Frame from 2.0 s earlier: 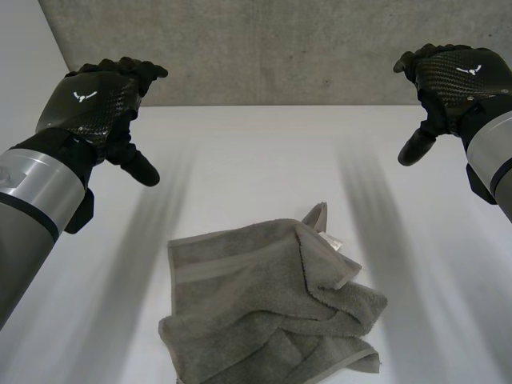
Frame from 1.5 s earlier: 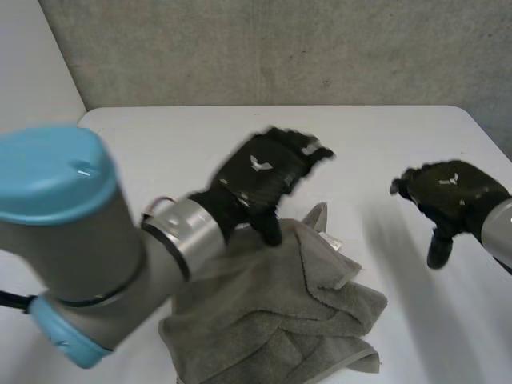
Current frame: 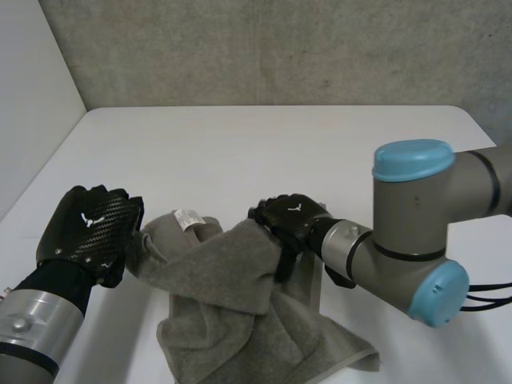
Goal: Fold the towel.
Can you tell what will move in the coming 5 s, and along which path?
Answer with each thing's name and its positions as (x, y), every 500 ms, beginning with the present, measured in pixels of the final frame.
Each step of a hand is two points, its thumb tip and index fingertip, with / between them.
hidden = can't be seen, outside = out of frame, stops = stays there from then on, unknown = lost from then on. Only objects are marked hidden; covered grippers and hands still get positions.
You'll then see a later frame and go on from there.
gray towel: (242, 305) (242, 219) (257, 221) (262, 226) (264, 228) (265, 230) (273, 215) (278, 222) (280, 241) (280, 239) (280, 237)
left hand: (132, 248)/(138, 232) (113, 179)/(118, 163) (125, 216)/(128, 202) (114, 219)/(118, 204) (110, 220)/(115, 204) (112, 221)/(116, 206) (106, 205)/(110, 185) (117, 208)/(123, 187) (138, 222)/(145, 203) (136, 214)/(142, 196) (132, 212)/(138, 194)
right hand: (281, 278)/(251, 215) (315, 166)/(298, 135) (332, 240)/(302, 191) (374, 265)/(343, 222) (384, 313)/(351, 259) (387, 299)/(363, 265) (417, 234)/(401, 210) (422, 217)/(401, 187) (409, 233)/(377, 188) (410, 222)/(378, 178) (406, 208)/(384, 180)

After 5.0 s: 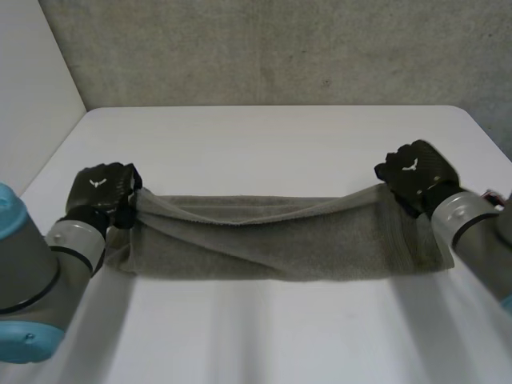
gray towel: (280, 237) (282, 192) (246, 132) (235, 212) (235, 214) (235, 214) (234, 214) (231, 218) (232, 218) (236, 217) (253, 214)
left hand: (132, 212)/(138, 194) (128, 164)/(133, 148) (94, 160)/(96, 142) (114, 274)/(102, 208) (155, 265)/(166, 194) (152, 258)/(168, 192) (108, 240)/(104, 173) (79, 247)/(87, 179) (101, 284)/(123, 252) (101, 280)/(127, 251) (88, 257)/(112, 231)
right hand: (406, 208)/(384, 180) (418, 138)/(399, 114) (398, 152)/(386, 136) (394, 244)/(374, 218) (390, 264)/(368, 237) (392, 268)/(369, 239) (393, 266)/(370, 238) (393, 265)/(371, 236) (394, 261)/(371, 232) (403, 254)/(380, 226) (449, 220)/(427, 196)

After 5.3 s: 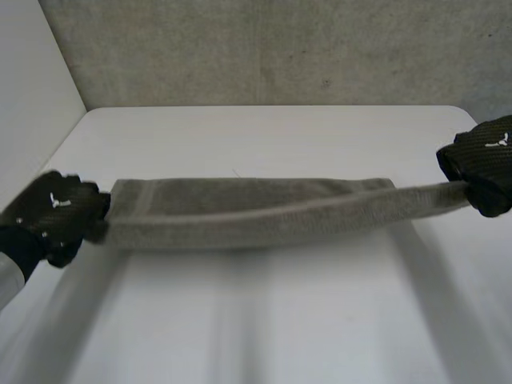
gray towel: (264, 212) (268, 239) (261, 203) (270, 209) (280, 215) (290, 221) (292, 226) (264, 232) (262, 235) (243, 238) (243, 238)
left hand: (80, 244)/(102, 220) (124, 240)/(144, 220) (140, 172)/(150, 152) (135, 187)/(150, 150) (131, 202)/(149, 147) (126, 217)/(149, 145) (130, 204)/(150, 126) (168, 204)/(190, 127) (183, 203)/(208, 124) (162, 187)/(175, 102) (202, 228)/(219, 150)
right hand: (477, 200)/(454, 178) (436, 232)/(409, 208) (402, 170)/(390, 148) (423, 190)/(408, 167) (443, 210)/(426, 185) (464, 230)/(444, 204) (304, 180)/(272, 150) (274, 230)/(230, 164) (302, 232)/(276, 177) (216, 260)/(208, 232) (282, 246)/(250, 182)

